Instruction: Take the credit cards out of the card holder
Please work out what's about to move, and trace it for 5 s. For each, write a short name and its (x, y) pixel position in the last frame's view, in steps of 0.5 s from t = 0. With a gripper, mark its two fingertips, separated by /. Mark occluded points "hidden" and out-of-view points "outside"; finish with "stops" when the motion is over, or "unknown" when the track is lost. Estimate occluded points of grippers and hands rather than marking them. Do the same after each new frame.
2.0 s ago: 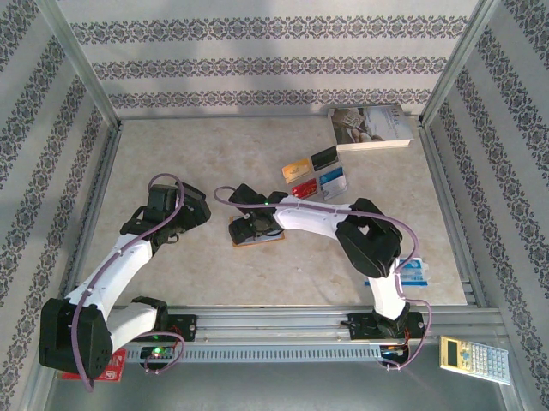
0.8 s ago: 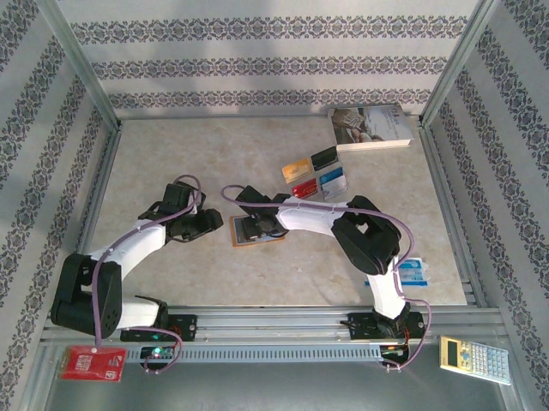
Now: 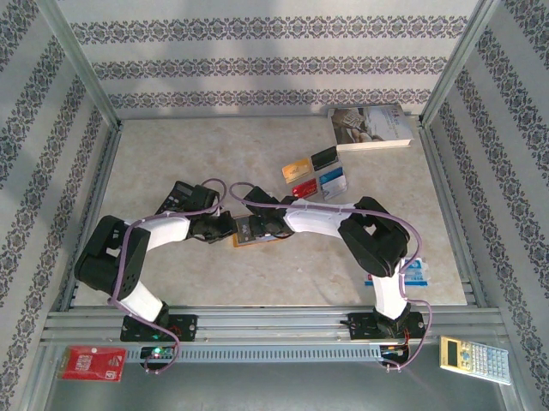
robot's right gripper: (256, 227)/(268, 225) (284, 217)/(297, 218) (261, 215)/(267, 215) (253, 226)/(256, 227) (252, 227)/(254, 228) (251, 225)/(253, 225) (250, 224)/(254, 225) (249, 227)/(252, 227) (252, 226)/(252, 226) (262, 223)/(262, 223) (261, 225)/(261, 225)

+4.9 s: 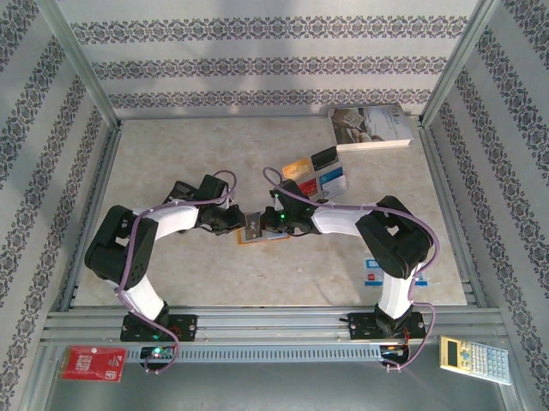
black credit card: (253, 226) (253, 226) (253, 225) (261, 222) (267, 217) (259, 207) (254, 199) (256, 198) (258, 197) (283, 192) (319, 186)
robot's left gripper: (244, 225)/(247, 224) (244, 226)/(245, 226) (244, 227)/(245, 226) (244, 227)/(245, 226) (242, 221)/(245, 220) (241, 213)/(255, 204) (252, 205)/(255, 202) (255, 201)/(255, 201) (253, 202)/(254, 201) (219, 207)/(233, 200) (192, 202)/(217, 197)
robot's right gripper: (260, 224)/(261, 225) (266, 224)/(266, 224) (259, 223)/(262, 223) (260, 224)/(260, 224) (274, 214)/(274, 214) (267, 205)/(267, 205) (262, 198)/(262, 198) (259, 198)/(263, 202) (259, 198)/(259, 198) (285, 189)/(285, 189) (332, 190)/(332, 190)

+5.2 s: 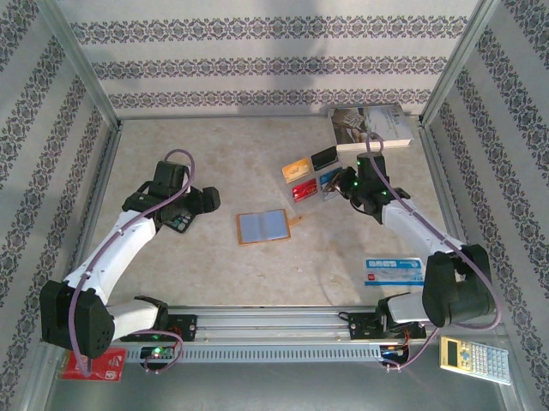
black credit card: (332, 183) (329, 175) (326, 167) (323, 160) hidden hidden hidden hidden hidden hidden (324, 158)
robot's left gripper: (188, 203)/(215, 198) (184, 202)/(214, 198) (182, 202)/(212, 197) (182, 202)/(212, 197) (181, 201)/(211, 197) (181, 201)/(211, 197) (181, 201)/(211, 197) (181, 201)/(211, 197) (183, 202)/(212, 197) (193, 212)/(220, 205) (186, 218)/(212, 208)
robot's right gripper: (336, 180)/(337, 180) (335, 150)/(335, 150) (332, 153)/(332, 153) (330, 157)/(330, 157) (328, 155)/(328, 155) (327, 159)/(327, 159) (325, 156)/(327, 161) (322, 149)/(324, 155) (324, 151)/(333, 161) (282, 193)/(299, 196) (246, 226)/(264, 222)

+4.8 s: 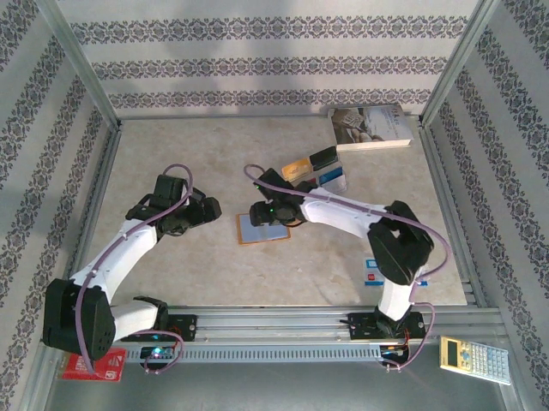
robot's left gripper: (190, 219)/(217, 210) (184, 219)/(211, 208) (185, 218)/(211, 208) (191, 222)/(214, 212) (218, 222)/(227, 218) (240, 229)/(244, 226) (246, 230)/(248, 229) (248, 227)/(250, 226) (206, 197)/(223, 190) (137, 197)/(171, 186) (132, 206)/(164, 197)
robot's right gripper: (256, 218)/(273, 216) (240, 229)/(260, 223) (244, 232)/(262, 227) (253, 229)/(264, 226) (258, 227)/(264, 226) (259, 227)/(264, 226) (259, 227)/(264, 226) (260, 225)/(267, 225) (274, 184)/(300, 184) (355, 177)/(388, 183) (378, 200)/(409, 210)

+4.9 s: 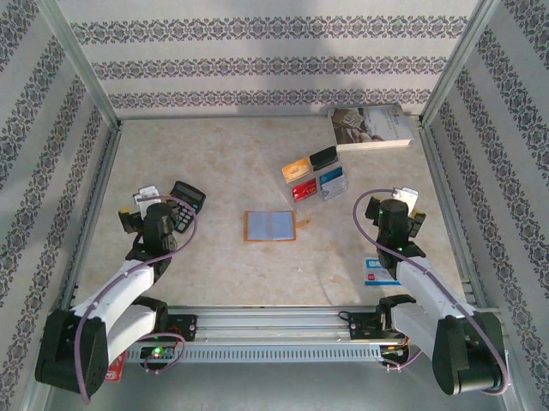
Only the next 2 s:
robot's left gripper: (130, 207)/(162, 197) (150, 198)/(181, 196) (162, 190)/(192, 192) (163, 193)/(192, 193) (168, 189)/(196, 191)
robot's right gripper: (381, 199)/(411, 209) (365, 190)/(396, 194) (356, 191)/(386, 192) (361, 185)/(390, 188) (361, 186)/(391, 189)

